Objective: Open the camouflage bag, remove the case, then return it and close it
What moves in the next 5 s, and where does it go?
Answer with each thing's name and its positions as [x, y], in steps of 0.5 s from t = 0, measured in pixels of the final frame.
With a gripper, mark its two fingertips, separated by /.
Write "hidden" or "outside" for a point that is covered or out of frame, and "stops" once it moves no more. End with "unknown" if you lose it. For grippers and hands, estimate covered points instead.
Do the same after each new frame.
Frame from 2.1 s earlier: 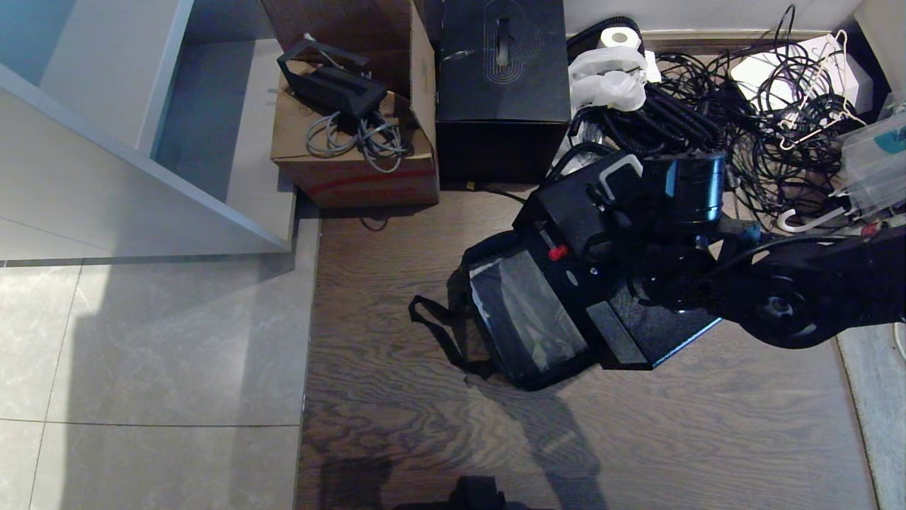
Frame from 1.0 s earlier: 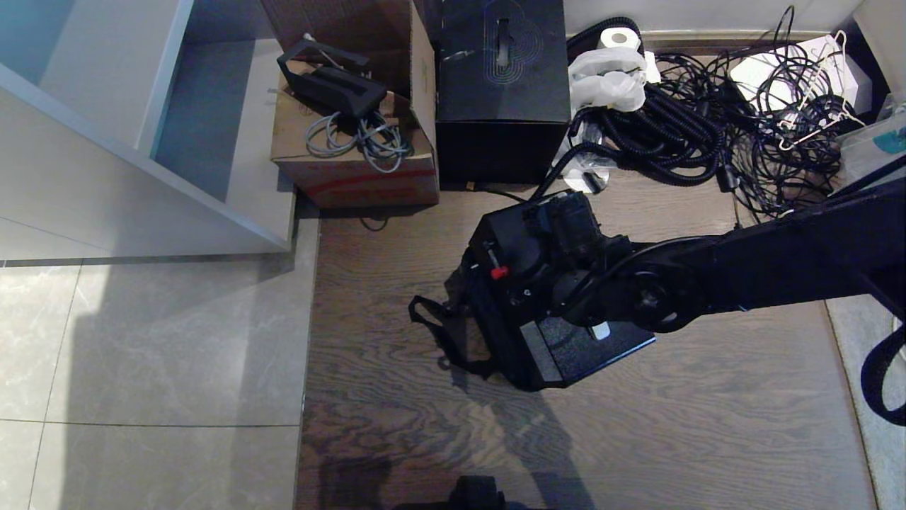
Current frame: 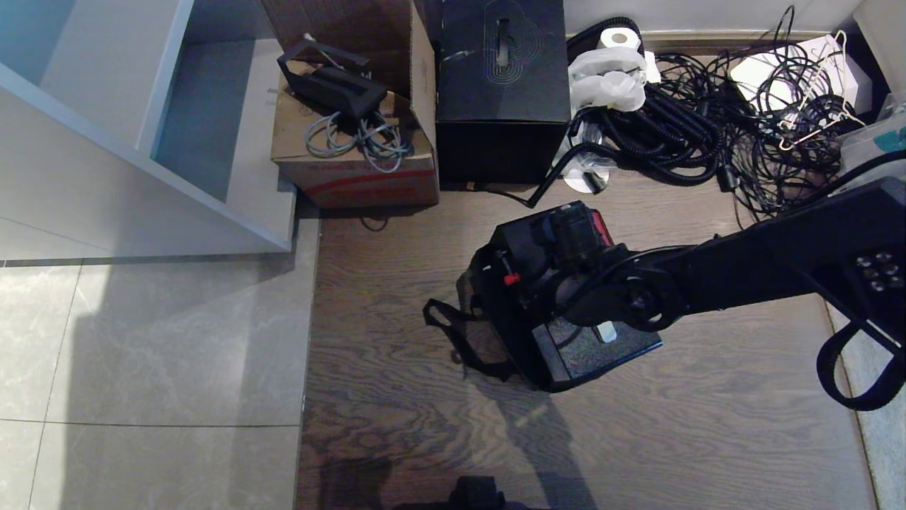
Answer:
black glittery case with handle: [568, 300] [556, 303] [549, 305] [542, 307] stops
robot's right gripper: [598, 265]/[605, 262] [584, 276]/[591, 273] [568, 279]/[575, 276] [548, 297]/[581, 278] [589, 313]/[624, 294] [661, 348]/[662, 348] [677, 343]/[678, 344] [672, 356]/[681, 361] [633, 327]/[670, 340] [598, 322]/[643, 332] [598, 322]/[639, 329]

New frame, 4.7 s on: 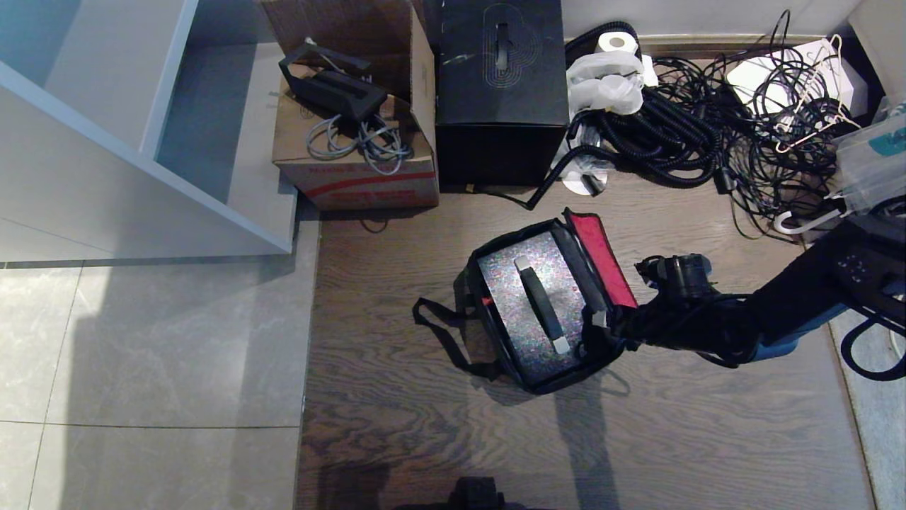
camouflage bag: [548, 305] [548, 305] [548, 302] [552, 279] [552, 275] [552, 275] [552, 275] [552, 275] [547, 283] [548, 295] [548, 299]
black glittery case with handle: [541, 307] [541, 307] [540, 306] [547, 286] [549, 281] [549, 281] [549, 281] [549, 281] [544, 289] [544, 300] [544, 303]
robot's right gripper: [595, 327]/[642, 335] [607, 321]/[638, 326] [629, 326]/[630, 327] [626, 269]/[627, 269] [611, 264]/[616, 263] [599, 253]/[630, 248] [554, 243]/[591, 249] [521, 247]/[559, 259] [524, 303]/[566, 315] [538, 319]/[583, 333] [612, 333]/[664, 335]

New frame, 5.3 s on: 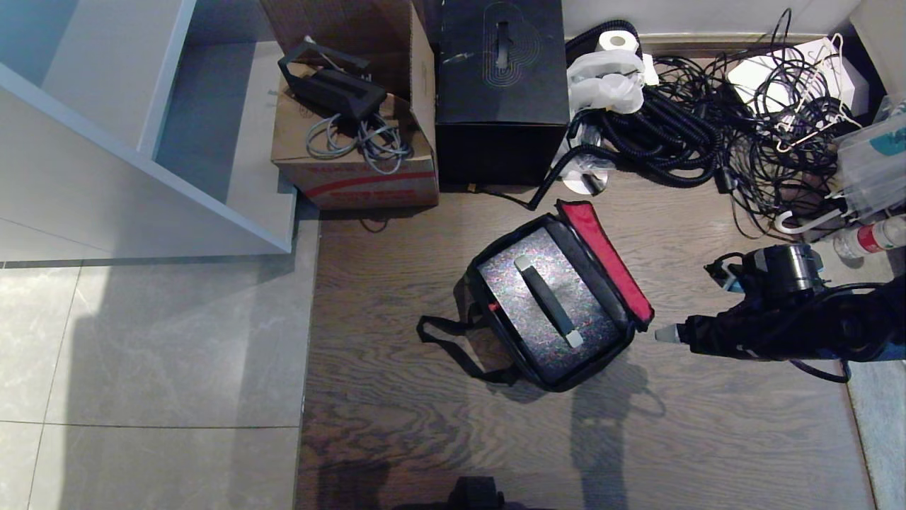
robot's right gripper: [657, 345]/[715, 350] [664, 336]/[717, 368] [649, 321]/[682, 365] [636, 293]/[653, 339] [636, 299]/[645, 325] [651, 287]/[652, 289] [650, 306]/[652, 307] [604, 312]/[612, 311] [545, 328]/[577, 321] [525, 358]/[570, 357] [594, 333]/[629, 337]

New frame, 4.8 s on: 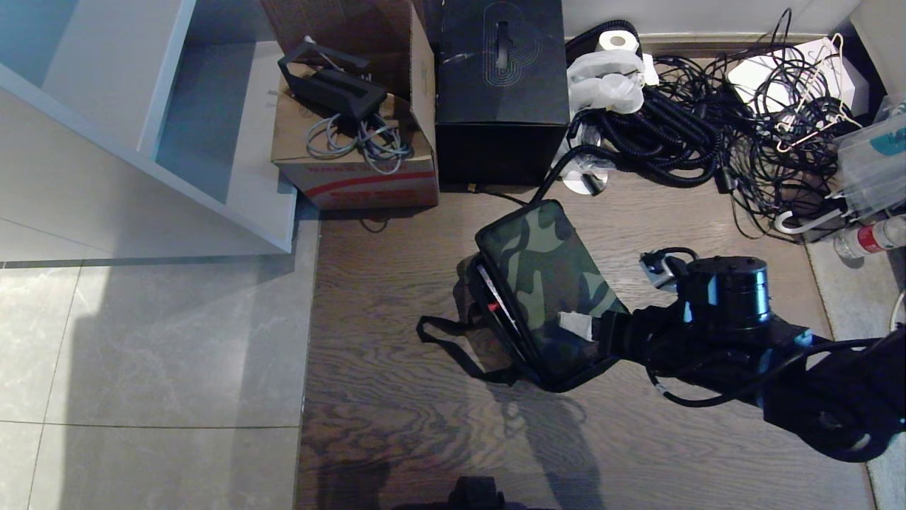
camouflage bag: [546, 299] [546, 299] [546, 299] [546, 299] [546, 299] [545, 303] [541, 319] [536, 337] [533, 357] [531, 378] [529, 399]
black glittery case with handle: [544, 303] [544, 303] [544, 303] [544, 303] [544, 303] [543, 308] [539, 323] [534, 341] [532, 361] [529, 378] hidden
robot's right gripper: [559, 330]/[607, 334] [667, 358]/[682, 360] [837, 471]/[839, 470] outside stops

